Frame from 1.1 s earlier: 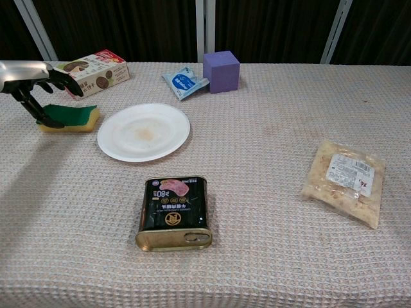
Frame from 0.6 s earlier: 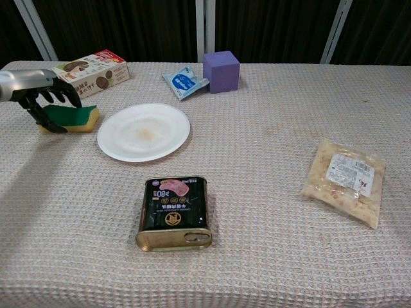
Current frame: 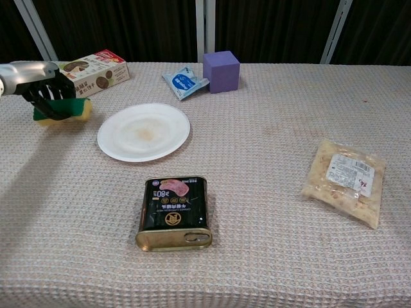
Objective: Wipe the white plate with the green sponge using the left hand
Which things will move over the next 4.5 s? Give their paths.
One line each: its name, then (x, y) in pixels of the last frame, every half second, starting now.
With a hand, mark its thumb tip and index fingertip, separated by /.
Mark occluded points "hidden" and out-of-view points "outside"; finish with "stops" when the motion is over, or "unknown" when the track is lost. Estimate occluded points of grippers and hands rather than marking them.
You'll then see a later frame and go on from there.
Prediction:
green and yellow sponge: (62, 110) (79, 95) (128, 113) (130, 127) (123, 122) (117, 110) (120, 124) (121, 118) (98, 96) (66, 99)
left robot hand: (66, 116)/(72, 100) (81, 103)/(93, 89) (126, 120)/(140, 108) (130, 134)/(142, 123) (122, 129)/(134, 118) (116, 117)/(128, 106) (119, 132)/(131, 120) (120, 125)/(132, 113) (103, 107)/(114, 90) (73, 112)/(80, 92)

